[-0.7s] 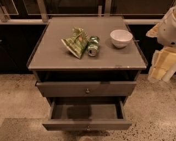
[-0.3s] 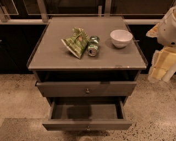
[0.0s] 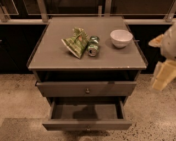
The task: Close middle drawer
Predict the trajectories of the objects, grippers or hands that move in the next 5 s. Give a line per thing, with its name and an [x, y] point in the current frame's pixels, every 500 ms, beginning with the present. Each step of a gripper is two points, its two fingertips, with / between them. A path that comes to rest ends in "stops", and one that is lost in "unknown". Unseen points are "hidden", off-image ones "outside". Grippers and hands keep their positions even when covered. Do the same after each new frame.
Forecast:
robot gripper: [149, 44]/[155, 90] [146, 71]/[146, 117] [140, 96]/[135, 134] [134, 113]/[126, 140] [134, 113]/[126, 139] [134, 113]/[125, 136] [131, 115]/[123, 133] [126, 120]/[123, 127] [125, 124]/[125, 126] [125, 127]/[125, 129] [122, 130]/[122, 132]

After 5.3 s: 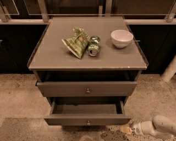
gray drawer with metal knob: [87, 110] [87, 107] [87, 105] [87, 102] [87, 101] stops
robot gripper: [120, 127]/[120, 129] [117, 121]/[117, 123] [114, 115]/[114, 117] [112, 111]/[112, 113] [111, 109]/[111, 111] [110, 108]/[110, 110] [112, 111]/[112, 113] [116, 116]/[116, 118] [120, 121]/[121, 124] [122, 121]/[121, 125] [122, 118]/[119, 126]

